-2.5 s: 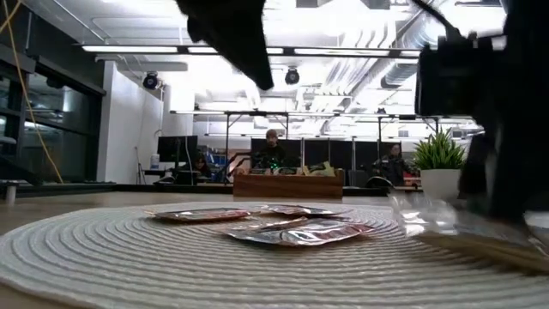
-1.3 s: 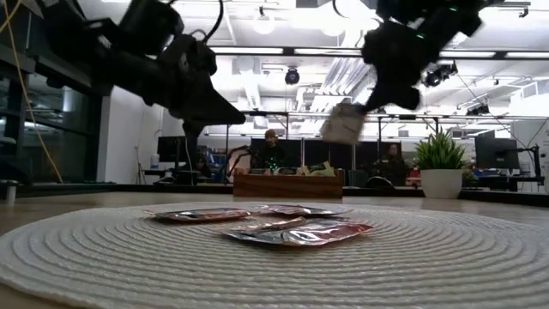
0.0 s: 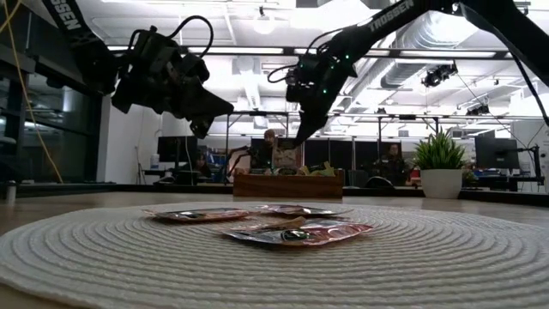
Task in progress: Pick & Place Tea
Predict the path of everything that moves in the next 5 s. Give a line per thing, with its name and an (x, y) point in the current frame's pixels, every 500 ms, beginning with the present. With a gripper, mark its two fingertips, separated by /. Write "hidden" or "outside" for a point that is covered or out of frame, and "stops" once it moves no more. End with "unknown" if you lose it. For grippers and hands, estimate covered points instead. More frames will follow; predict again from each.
beige tea packet: (287, 155) (289, 173) stops
robot's left gripper: (234, 92)/(234, 92) (234, 92)/(234, 92) (234, 93)/(234, 93) (234, 93)/(234, 93) (232, 95)/(232, 95) (231, 110)/(231, 110) (254, 135)/(254, 135) (284, 158)/(284, 158) (269, 175)/(269, 175) (269, 174)/(269, 174) (267, 205)/(267, 205)
robot's right gripper: (296, 145)/(296, 145) (296, 161)/(296, 161) (298, 161)/(298, 162) (299, 153)/(301, 153) (307, 119)/(308, 121) (319, 98)/(317, 103) (331, 112)/(328, 117) (365, 128)/(358, 135) (366, 121)/(358, 127) (363, 123)/(356, 128) (350, 110)/(356, 124)

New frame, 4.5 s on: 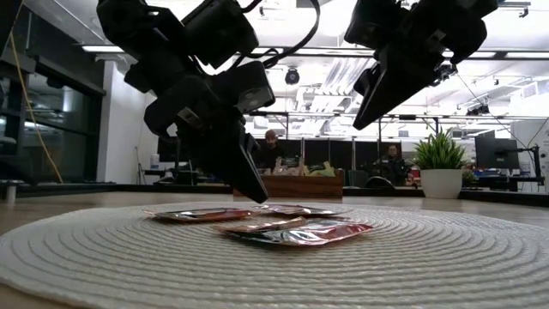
red tea packet: (299, 210) (304, 207) (309, 204) (310, 203) (310, 203) (310, 203) (310, 201) (312, 198) (313, 194) (327, 183) (346, 166)
red tea packet: (200, 215) (207, 215) (213, 215) (214, 215) (214, 215) (214, 215) (217, 215) (220, 215) (224, 215) (220, 215) (212, 215)
red foil tea packet: (298, 232) (304, 231) (309, 229) (310, 229) (310, 229) (310, 229) (313, 227) (318, 222) (324, 218) (320, 222) (311, 229)
round white woven placemat: (285, 256) (292, 255) (300, 254) (301, 254) (301, 254) (301, 254) (305, 253) (311, 250) (317, 248) (314, 250) (305, 253)
robot's left gripper: (269, 174)/(269, 174) (267, 205)/(267, 205) (267, 208)/(267, 208) (267, 208)/(267, 208) (266, 209)/(266, 209) (266, 209)/(266, 209) (266, 209)/(266, 209) (264, 210)/(264, 210) (268, 206)/(268, 206) (249, 218)/(249, 218) (256, 202)/(256, 202)
robot's right gripper: (363, 123)/(356, 128) (350, 110)/(356, 124) (356, 99)/(368, 115) (339, 134)/(357, 154) (344, 182)/(364, 199) (339, 186)/(358, 202) (337, 191)/(356, 206) (328, 212)/(331, 216) (333, 179)/(333, 179) (352, 189)/(352, 189) (373, 132)/(373, 132)

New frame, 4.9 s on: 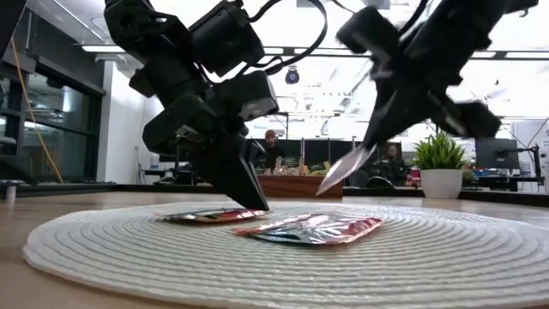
red tea packet: (346, 169) (349, 155) (351, 141) (331, 137) (296, 140) (283, 137) (280, 136) (279, 135) (280, 136) (281, 133) (287, 121)
red foil tea packet: (312, 229) (307, 230) (302, 230) stops
round white woven placemat: (306, 253) (301, 253) (296, 253) stops
robot's left gripper: (249, 215)/(249, 215) (323, 52)/(323, 52) (299, 40)/(299, 40) (273, 89)/(273, 89) (250, 106)/(250, 104) (261, 100)/(262, 93) (275, 105)/(276, 99) (278, 105)/(280, 98) (281, 112)/(282, 109) (283, 108)/(283, 108) (276, 103)/(276, 103)
robot's right gripper: (364, 151)/(364, 151) (394, 104)/(394, 104) (385, 127)/(385, 127) (330, 121)/(330, 121) (301, 128)/(301, 128) (288, 126)/(288, 126) (286, 124)/(286, 124) (284, 123)/(284, 123) (285, 124)/(285, 124) (284, 124)/(284, 124) (300, 109)/(300, 109)

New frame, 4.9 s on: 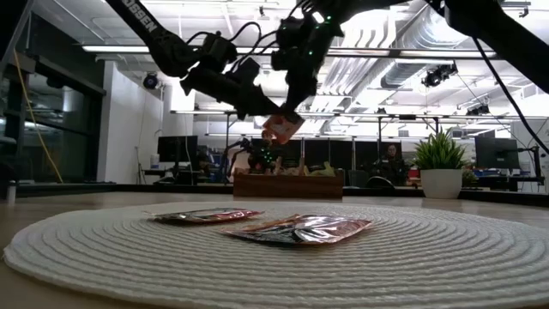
red tea packet: (283, 124) (301, 107) (289, 103) (283, 125) (281, 131) (277, 131) (272, 132) (266, 132) (262, 141) (260, 155) (259, 164)
robot's left gripper: (280, 104)/(280, 104) (268, 103)/(268, 103) (270, 98)/(270, 98) (272, 93)/(271, 90) (283, 106)/(282, 98) (281, 107)/(281, 107) (281, 108)/(281, 108) (257, 109)/(257, 109) (262, 119)/(262, 119) (256, 132)/(256, 132) (255, 141)/(256, 141)
robot's right gripper: (294, 115)/(294, 115) (308, 92)/(308, 92) (288, 85)/(288, 85) (288, 117)/(288, 117) (282, 116)/(282, 116) (282, 116)/(282, 116) (279, 112)/(281, 116) (318, 111)/(322, 116) (327, 110)/(333, 116) stops

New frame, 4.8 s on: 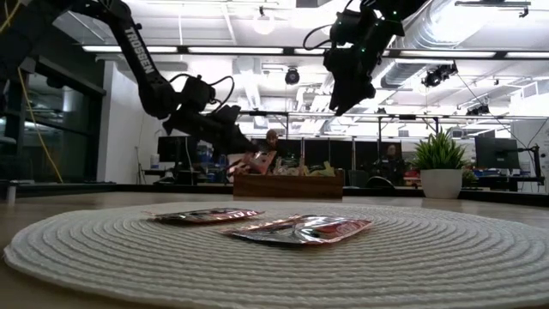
red tea packet: (260, 161) (258, 167) (257, 173) (256, 179) (256, 179) (256, 179) (256, 179) (256, 179) hidden hidden hidden
red foil tea packet: (300, 230) (300, 230) (300, 230) (300, 230) (300, 230) (300, 230) (300, 230) (300, 230) (298, 230) (297, 230) (275, 227)
round white woven placemat: (293, 253) (293, 253) (293, 253) (293, 253) (293, 253) (293, 253) (293, 253) (293, 253) (292, 254) (290, 254) (279, 249)
robot's left gripper: (257, 139)/(257, 139) (254, 143)/(258, 138) (256, 115)/(258, 108) (249, 107)/(249, 101) (235, 115)/(239, 108) (188, 115)/(197, 103) (147, 120)/(152, 107) (119, 155)/(120, 143) (127, 151)/(126, 138) (125, 162)/(124, 147) (122, 163)/(123, 148)
robot's right gripper: (330, 109)/(336, 116) (330, 109)/(336, 116) (332, 108)/(337, 115) (338, 103)/(334, 115) (338, 111)/(323, 123) (312, 88)/(292, 102) (274, 128)/(258, 142) (252, 175)/(232, 181) (242, 186)/(219, 182) (237, 183)/(213, 179) (235, 229)/(216, 228)

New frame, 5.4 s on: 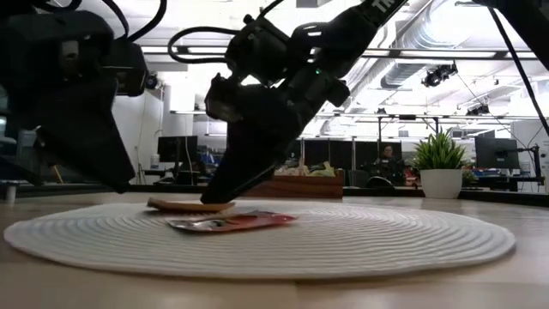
red tea packet: (190, 206) (191, 204) (193, 204) (193, 204) (193, 204) (196, 204) (218, 168) (241, 121) (255, 106) (252, 141) (257, 153)
red foil tea packet: (232, 222) (207, 216) (216, 215) (215, 215) (215, 215) (209, 214) stops
round white woven placemat: (260, 239) (251, 229) (254, 226) stops
robot's left gripper: (128, 162)/(134, 147) (145, 175)/(158, 165) (153, 186)/(173, 173) (170, 182)/(189, 168) (173, 180)/(174, 179) (173, 180)/(173, 180) (195, 150)/(195, 150) (224, 94)/(224, 94) (241, 86)/(241, 86) (242, 117)/(242, 117) (253, 128)/(253, 128)
robot's right gripper: (225, 228)/(226, 230) (224, 229)/(232, 228) (223, 228)/(231, 227) (220, 226)/(228, 224) (220, 226)/(228, 224) (226, 196)/(234, 197) (262, 126)/(268, 134) (302, 72)/(305, 83) (331, 65)/(333, 73) (332, 72)/(336, 78) (331, 73)/(337, 78)

